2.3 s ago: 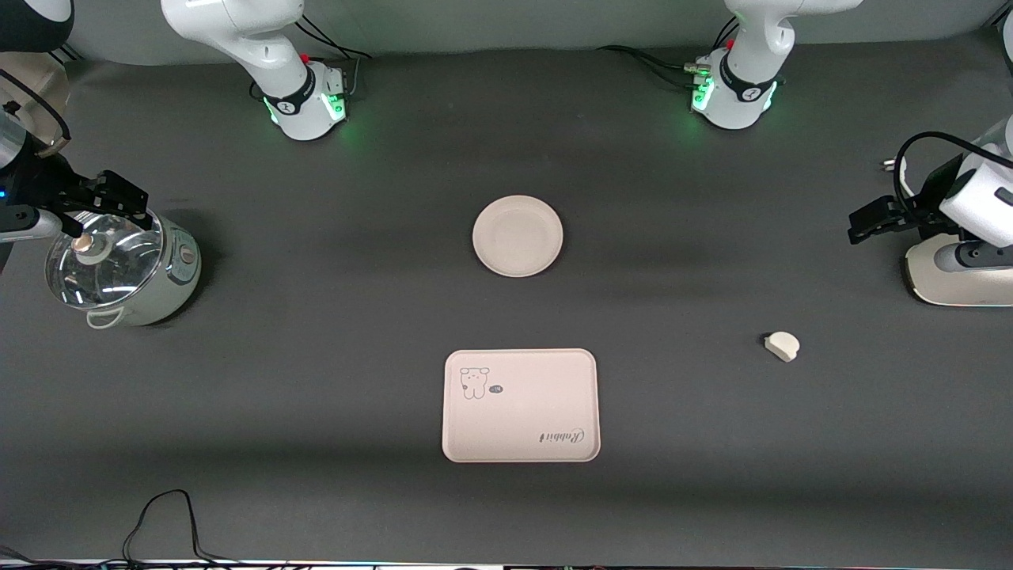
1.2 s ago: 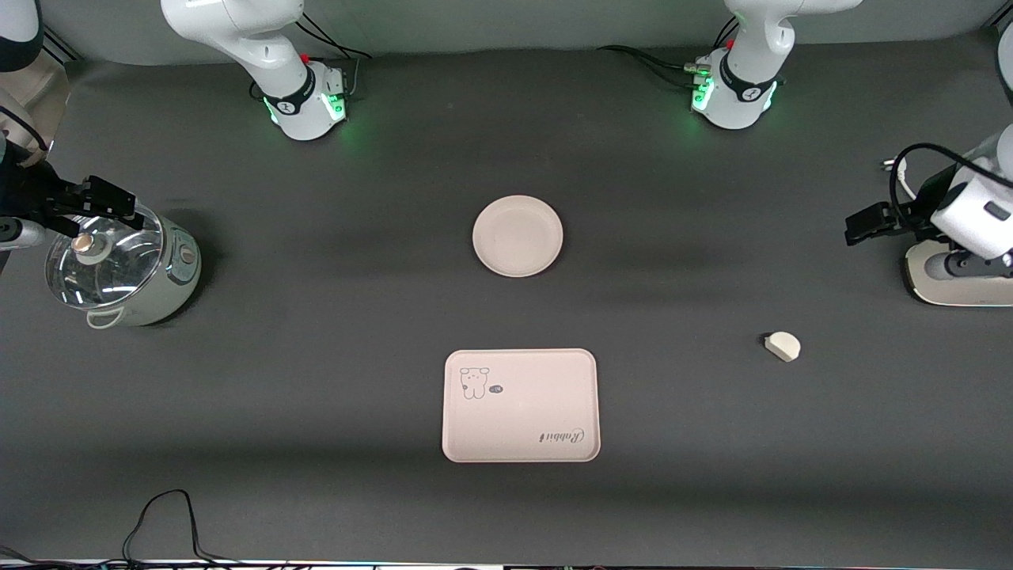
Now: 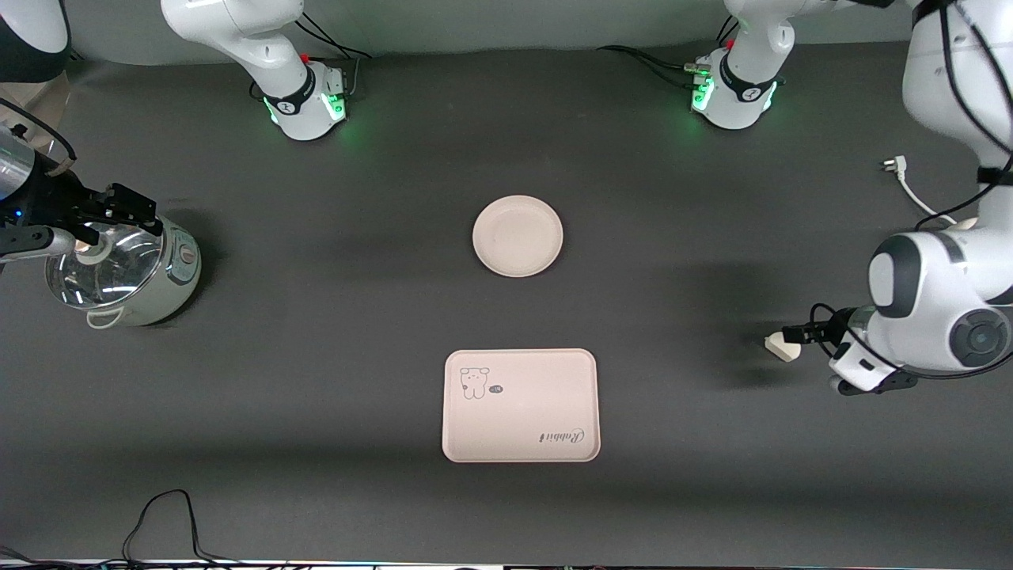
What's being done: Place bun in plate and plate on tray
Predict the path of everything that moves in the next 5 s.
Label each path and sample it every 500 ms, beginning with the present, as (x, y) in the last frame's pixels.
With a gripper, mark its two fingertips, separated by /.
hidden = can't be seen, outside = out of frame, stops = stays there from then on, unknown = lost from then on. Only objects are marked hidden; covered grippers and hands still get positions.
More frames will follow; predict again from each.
small white bun: (782, 345) (782, 345) (782, 345) (792, 332) (807, 315) (812, 294) (778, 255) hidden hidden hidden hidden
robot's left gripper: (788, 330)/(834, 324) (783, 347)/(823, 336) (768, 353)/(806, 339) (771, 348)/(793, 340) (779, 342)/(791, 337) (826, 285)/(843, 280) (822, 223)/(843, 219) (655, 250)/(673, 244) (526, 210)/(542, 204) (504, 224)/(518, 218) (500, 230)/(524, 219)
robot's right gripper: (100, 239)/(159, 231) (106, 241)/(164, 233) (107, 241)/(165, 233) (111, 245)/(168, 237) (137, 254)/(192, 244) (186, 255)/(240, 245) (218, 260)/(271, 252) (244, 265)/(297, 257) (281, 270)/(332, 260) (306, 280)/(356, 270) (315, 278)/(365, 269)

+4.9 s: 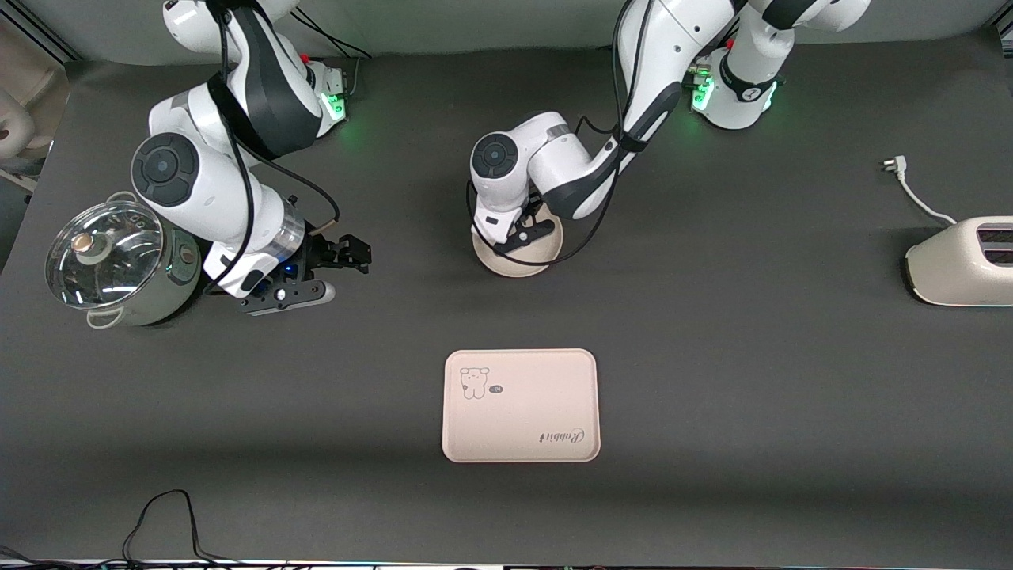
small white bun: hidden hidden (508, 236) (508, 236) (508, 236) (509, 237) (511, 244) (517, 244) (513, 287) (509, 334) (506, 371)
round beige plate: (518, 236) (518, 236) (518, 236) (518, 236) (518, 236) (518, 236) (519, 245) (524, 248) (520, 293) (516, 341) (513, 380)
robot's left gripper: (503, 229)/(521, 220) (500, 239)/(536, 221) (620, 294)/(664, 271) (767, 334)/(818, 314) (815, 303)/(871, 287) (830, 278)/(890, 263) (834, 273)/(895, 262) (829, 267)/(890, 257) (827, 264)/(887, 255) (817, 262)/(878, 254) (813, 261)/(874, 253)
robot's right gripper: (314, 278)/(364, 269) (317, 279)/(367, 270) (345, 279)/(395, 271) (425, 273)/(471, 267) (458, 269)/(499, 264) (456, 261)/(493, 256) (469, 253)/(482, 251) (479, 249)/(482, 249) (454, 277)/(457, 277) (449, 335)/(452, 335) (466, 381)/(468, 381)

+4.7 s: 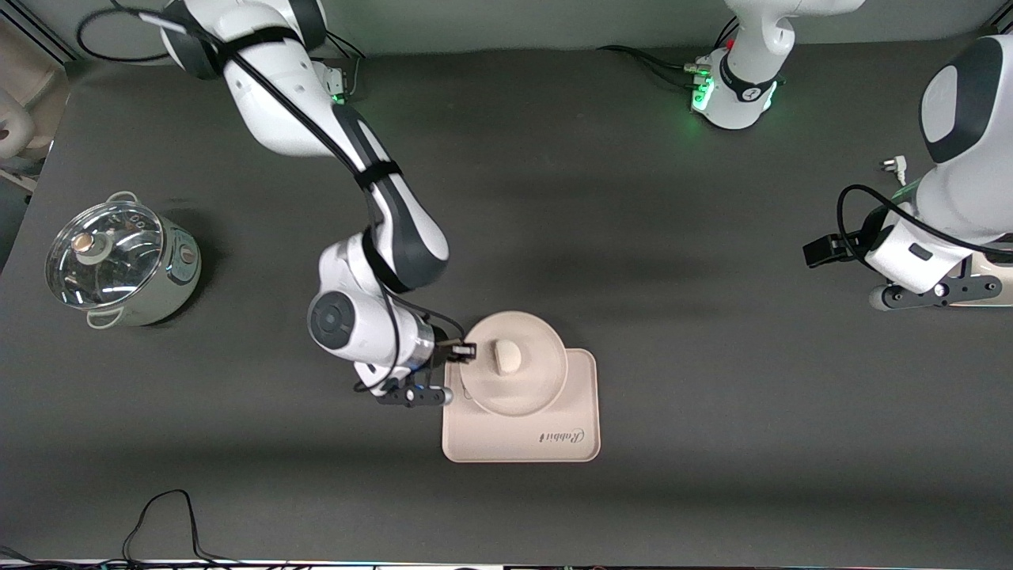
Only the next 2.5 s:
small white bun: (506, 356) (505, 385) (513, 393) stops
round beige plate: (514, 364) (512, 394) (516, 401) stops
robot's right gripper: (464, 361)/(466, 361) (463, 390)/(465, 390) (461, 394)/(477, 395) (426, 386)/(469, 385) (271, 343)/(323, 339) (117, 265)/(177, 263)

